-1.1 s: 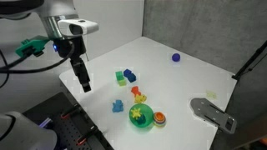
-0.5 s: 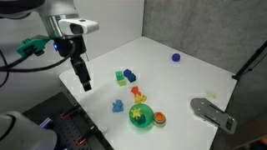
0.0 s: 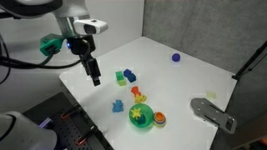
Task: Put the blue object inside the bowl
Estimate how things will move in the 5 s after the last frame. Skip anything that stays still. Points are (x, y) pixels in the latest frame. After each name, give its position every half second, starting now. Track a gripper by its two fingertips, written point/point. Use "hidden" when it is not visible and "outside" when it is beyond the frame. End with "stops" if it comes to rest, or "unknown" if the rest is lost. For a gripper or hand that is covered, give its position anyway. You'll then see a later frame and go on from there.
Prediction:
light blue toy animal: (118, 106) (118, 106) (118, 106) (118, 106) (118, 106) (118, 106) (118, 106) (118, 106) (118, 106) (119, 105) (124, 99)
gripper: (97, 86)/(90, 76) (110, 82)/(101, 73) (120, 85)/(109, 77) (122, 88)/(111, 81) (122, 91)/(111, 83) (123, 98)/(113, 90) (123, 103)/(113, 96) (124, 105)/(114, 99) (123, 106)/(113, 101) (122, 103)/(118, 101) (129, 98)/(125, 95)

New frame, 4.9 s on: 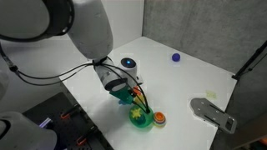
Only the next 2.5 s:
light blue toy animal: (124, 99) hidden (143, 108) (144, 109) stops
gripper: (128, 98)/(124, 96) (139, 95)/(135, 93) (151, 100)/(145, 96) (154, 102)/(143, 92) (145, 92)/(134, 81) (127, 82)/(119, 70)

